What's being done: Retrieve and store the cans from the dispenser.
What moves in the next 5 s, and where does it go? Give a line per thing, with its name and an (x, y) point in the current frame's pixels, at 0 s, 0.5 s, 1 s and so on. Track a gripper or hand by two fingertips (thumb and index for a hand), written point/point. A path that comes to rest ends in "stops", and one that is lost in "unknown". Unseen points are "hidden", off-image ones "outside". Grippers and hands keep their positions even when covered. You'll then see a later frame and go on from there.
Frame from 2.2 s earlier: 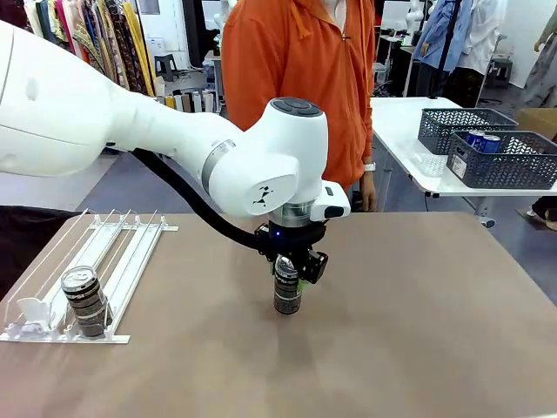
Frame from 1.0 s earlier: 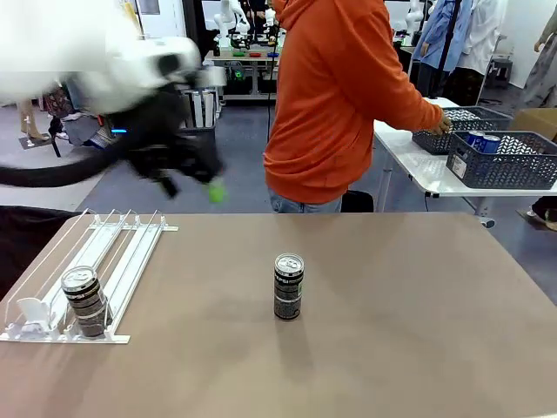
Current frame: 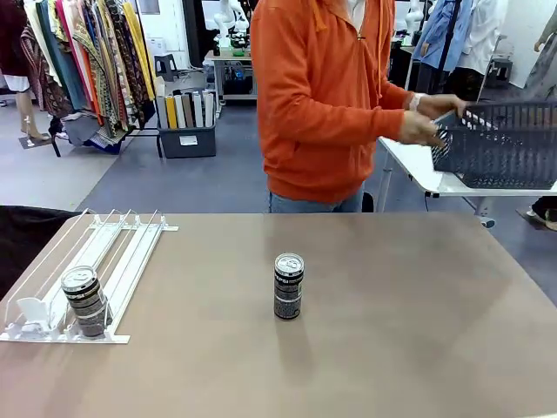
black soda can: (288, 286) (288, 286) (288, 286) (288, 286) (288, 286) (288, 286) (302, 276) (337, 248) (377, 228) (426, 234) (429, 237)
black soda can: (87, 301) (87, 301) (87, 301) (87, 301) (87, 301) (87, 301) (87, 301) (87, 301) (87, 301) (78, 288) (41, 242)
dark gray plastic basket: (498, 141) (457, 227) (433, 266) stops
hand (person's right) on the left: (440, 128)/(444, 145) (382, 178)/(384, 199) (349, 204)/(345, 219) (322, 207)/(314, 214) (297, 218)/(289, 229) (302, 215)/(295, 226) (328, 205)/(321, 217) (353, 201)/(344, 217) (388, 201)/(377, 221) (436, 211)/(428, 229) (395, 183)/(389, 197)
hand (person's left, with wristwatch) on the right: (460, 115)/(468, 106) (441, 179)/(458, 174) (416, 207)/(431, 208) (396, 203)/(406, 209) (394, 211)/(402, 220) (390, 214)/(396, 224) (385, 214)/(391, 223) (381, 213)/(388, 222) (379, 212)/(385, 221) outside (386, 209)/(392, 219)
robot's left gripper: outside outside outside (55, 231)/(11, 254) (65, 257)/(7, 259) (69, 255)/(12, 259) (106, 281)/(54, 287) (109, 286)/(59, 292) (104, 290)/(70, 295) (99, 280)/(65, 284) (51, 219)/(10, 225)

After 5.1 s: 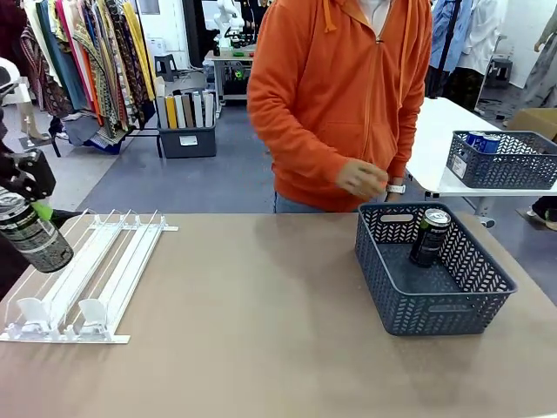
black soda can: (33, 233) (37, 240) (155, 225) (215, 248) (252, 282) (253, 286) (254, 289) (254, 289) (269, 278) (349, 241) (393, 234)
hand (person's right) on the left: (386, 178)/(381, 191) (300, 213)/(292, 226) (287, 222)/(279, 235) outside outside outside outside (275, 217)/(264, 228) (282, 252)/(263, 269) (362, 222)/(351, 240) (407, 219)/(398, 234)
hand (person's left, with wristwatch) on the right: (386, 209)/(392, 219) (393, 213)/(399, 222) (393, 211)/(399, 221) (387, 210)/(394, 220) (381, 210)/(388, 219) (346, 213)/(352, 224) (339, 213)/(346, 223) (341, 212)/(348, 221) (345, 209)/(352, 216) (355, 202)/(362, 209) (368, 204)/(374, 213)
robot's left gripper: (47, 217)/(5, 223) (53, 227)/(12, 231) (161, 209)/(129, 206) (272, 271)/(247, 261) (267, 281)/(243, 270) (268, 283)/(244, 273) (272, 275)/(236, 261) (233, 219)/(193, 220) (42, 213)/(33, 246) (23, 231)/(20, 268) (21, 228)/(18, 265)

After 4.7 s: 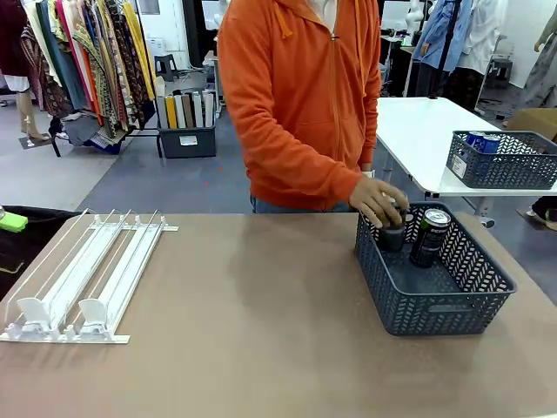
black soda can: (430, 238) (430, 238) (430, 238) (430, 238) (430, 238) (436, 207) (447, 156) (458, 105) (440, 107) (443, 129) (445, 133)
black soda can: (393, 224) (393, 238) (393, 238) (393, 238) (393, 238) (404, 207) (424, 156) (444, 104) (433, 103) (437, 125) (440, 130)
dark gray plastic basket: (433, 266) (433, 266) (433, 266) (433, 266) (433, 266) (446, 231) (467, 172) (488, 113) (461, 109) (460, 130) (462, 134)
hand (person's right) on the left: (406, 207)/(399, 224) (391, 222)/(380, 236) (307, 217)/(298, 229) (277, 217)/(269, 229) (321, 208)/(313, 218) (370, 177)/(368, 187) (406, 139)/(414, 151) (441, 101)/(459, 114) (443, 103)/(452, 113) (444, 125)/(443, 134) (389, 179)/(381, 190)
hand (person's left, with wristwatch) on the right: (361, 199)/(367, 207) (372, 207)/(378, 216) (377, 210)/(383, 220) (382, 209)/(388, 219) (406, 204)/(416, 209) (425, 177)/(436, 177) (429, 135)/(440, 132) (433, 94)/(444, 87) (412, 89)/(419, 87) (413, 109)/(419, 106) (382, 175)/(389, 174)

